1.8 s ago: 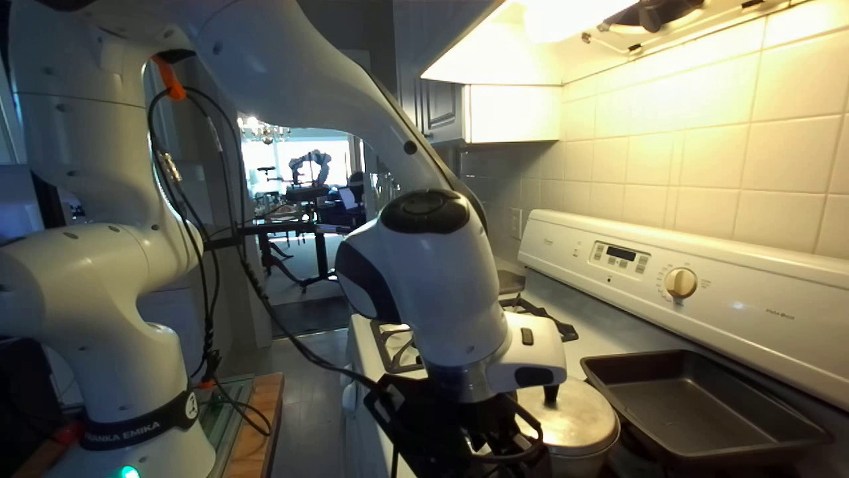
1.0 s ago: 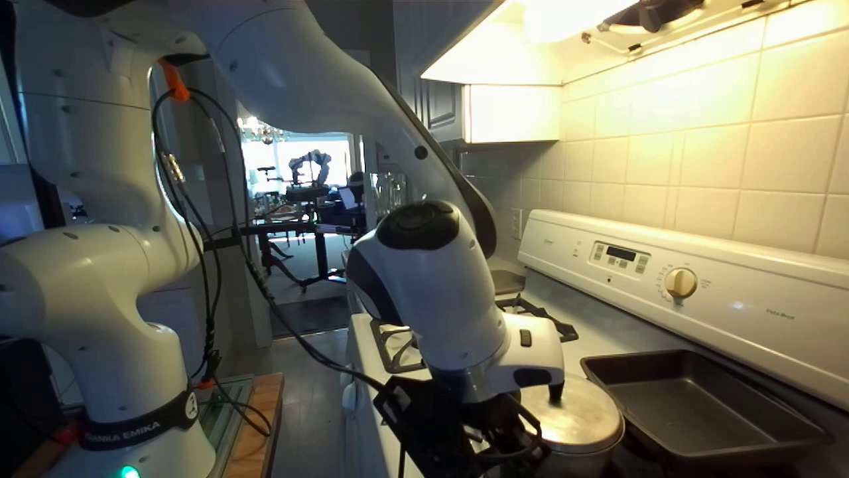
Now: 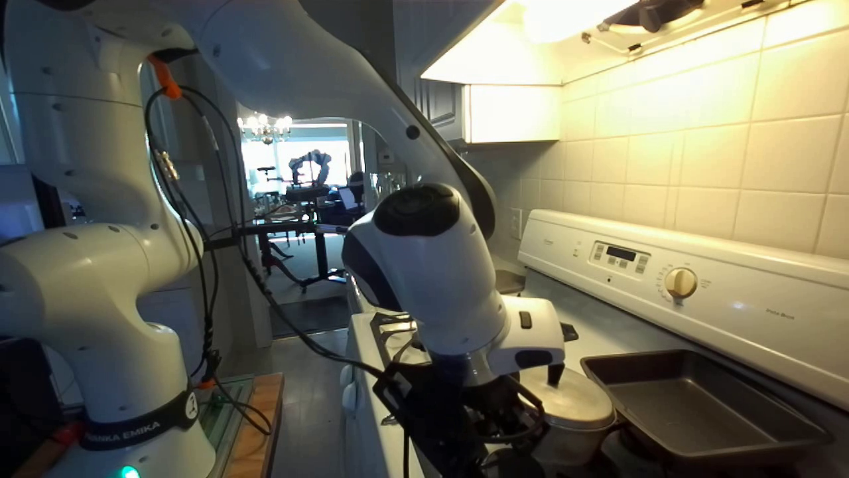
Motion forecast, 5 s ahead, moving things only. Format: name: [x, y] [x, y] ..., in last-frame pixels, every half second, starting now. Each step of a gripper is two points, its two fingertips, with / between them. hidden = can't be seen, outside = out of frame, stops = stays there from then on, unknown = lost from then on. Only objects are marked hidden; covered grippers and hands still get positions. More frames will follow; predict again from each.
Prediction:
silver pot with lid: [557, 418] [556, 415] [556, 412] [559, 406] [577, 395] [613, 390] [650, 385] [681, 383] [691, 394] [699, 403] [699, 405]
gripper: [518, 451]/[498, 433] [519, 444]/[498, 426] [519, 441]/[498, 423] [519, 435]/[497, 417] [539, 422]/[514, 405] [576, 403]/[548, 387] [623, 405]/[592, 388] [647, 407]/[617, 390] [664, 413]/[634, 397] [670, 425]/[641, 409] [673, 426]/[644, 411]

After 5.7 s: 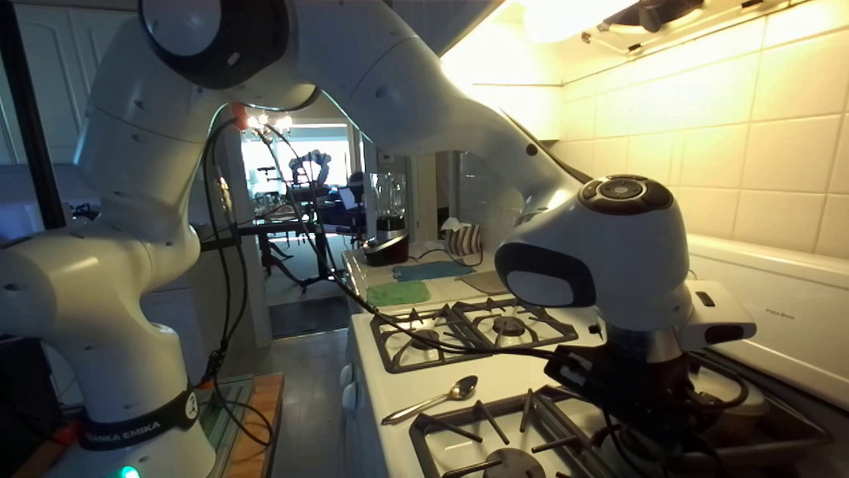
gripper: [671, 436]/[643, 420] [670, 446]/[642, 429] [688, 450]/[635, 419] [705, 438]/[632, 399] [703, 404]/[628, 371] [653, 391]/[582, 367] [624, 396]/[557, 382] [621, 401]/[555, 393] [615, 401]/[551, 395] [622, 404]/[558, 401] [624, 413]/[561, 410]

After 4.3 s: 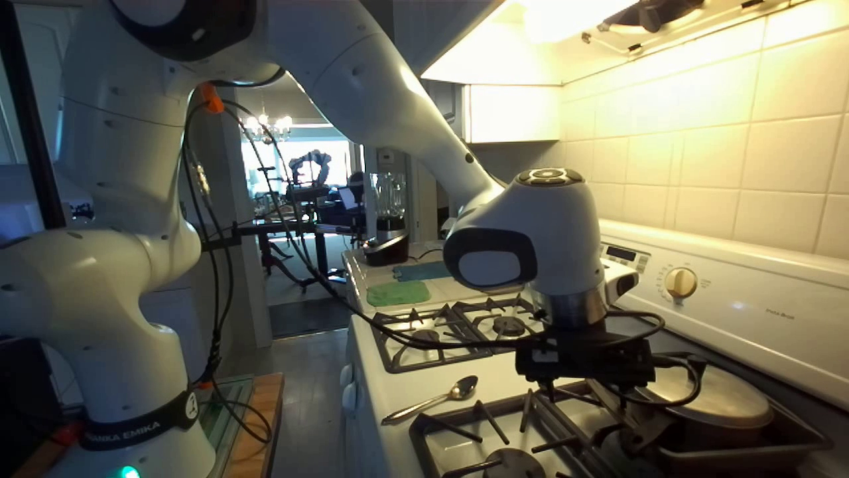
silver pot with lid: [698, 412] [698, 412] [698, 412] [690, 414] [682, 418] [674, 420] [673, 425] [673, 430] [675, 453] [671, 467] [666, 471]
dark rectangular baking pan: [699, 412] [699, 412] [699, 412] [689, 415] [678, 420] [670, 426] [669, 434] [667, 443] [666, 461] [659, 471] [653, 473]
gripper: [619, 404]/[554, 399] [625, 410]/[561, 406] [625, 418]/[561, 414] [622, 429]/[555, 419] [612, 441]/[546, 426] [595, 439]/[548, 427] [590, 437]/[544, 424] [577, 432]/[558, 427] [568, 443]/[566, 442] [568, 453]/[566, 452] [568, 456]/[567, 454]

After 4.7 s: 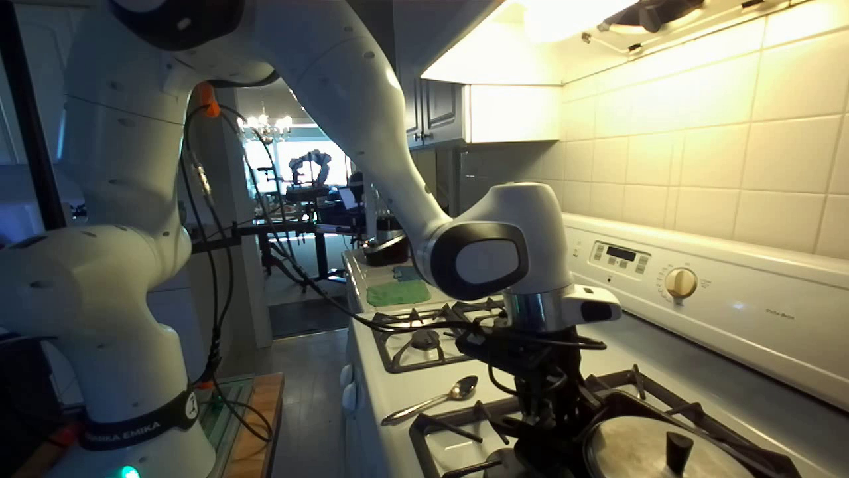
dark rectangular baking pan: [655, 473] [651, 474] [648, 475] [645, 476] [643, 476] [643, 477] [645, 477] [651, 477] [661, 477] [671, 477] [677, 477]
gripper: [568, 454]/[566, 453] [568, 457]/[567, 456] [569, 460]/[567, 459] [570, 467]/[568, 466] [572, 472]/[570, 470] [578, 476]/[576, 474] outside outside outside outside outside

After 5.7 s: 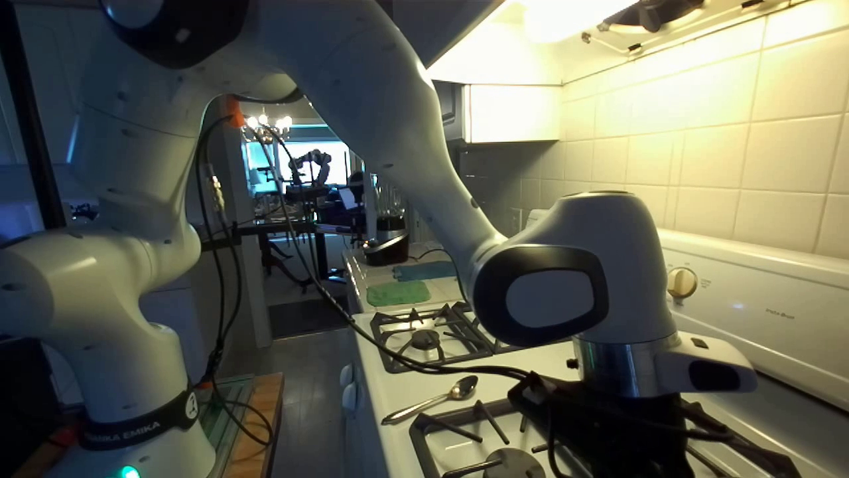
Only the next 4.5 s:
gripper: outside outside outside outside outside outside outside/[644, 461] [674, 441]/[607, 398] [608, 392]/[557, 359] [565, 378]/[524, 348]

